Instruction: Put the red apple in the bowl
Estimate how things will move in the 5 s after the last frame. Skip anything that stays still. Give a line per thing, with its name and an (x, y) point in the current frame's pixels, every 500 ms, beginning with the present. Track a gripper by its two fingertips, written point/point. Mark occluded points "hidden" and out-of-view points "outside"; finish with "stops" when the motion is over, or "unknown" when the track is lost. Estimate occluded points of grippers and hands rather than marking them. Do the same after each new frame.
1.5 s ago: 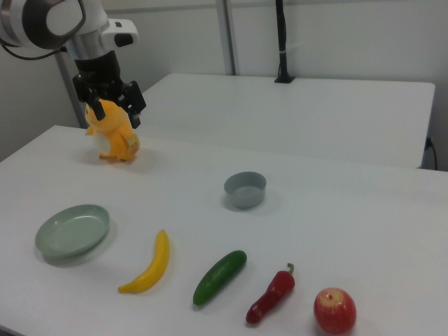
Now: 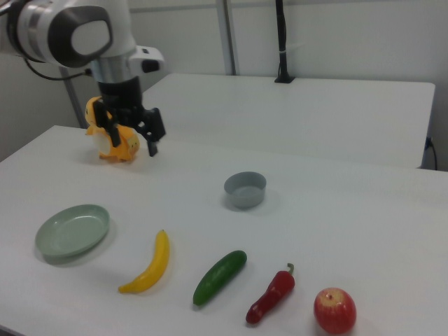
red apple: (335, 311) (335, 311) (335, 311) (335, 311) (335, 311) (335, 310) (335, 309) (332, 303) (302, 249) (272, 195) (248, 158)
gripper: (153, 154)/(119, 146) (209, 175)/(170, 167) (272, 208)/(229, 201) (325, 258)/(278, 253) (349, 289)/(302, 285) (358, 301)/(313, 297) (355, 311)/(318, 308) (356, 306)/(318, 304) (337, 244)/(300, 243) (295, 179)/(262, 175) (257, 160)/(229, 154)

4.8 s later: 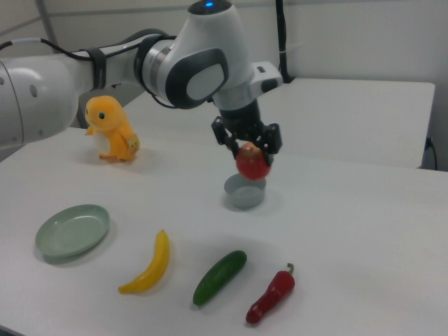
red apple: (253, 161) (239, 154) (241, 163) (243, 173) (245, 180) (247, 184) (244, 185) stops
gripper: (270, 163)/(241, 159) (253, 156)/(228, 150) (255, 164)/(232, 159) (255, 175)/(233, 171) (256, 180)/(233, 176) (257, 180)/(230, 175) (258, 171)/(230, 166) (242, 150)/(212, 145) (211, 133)/(181, 122) (158, 131)/(130, 117) (120, 129)/(92, 117)

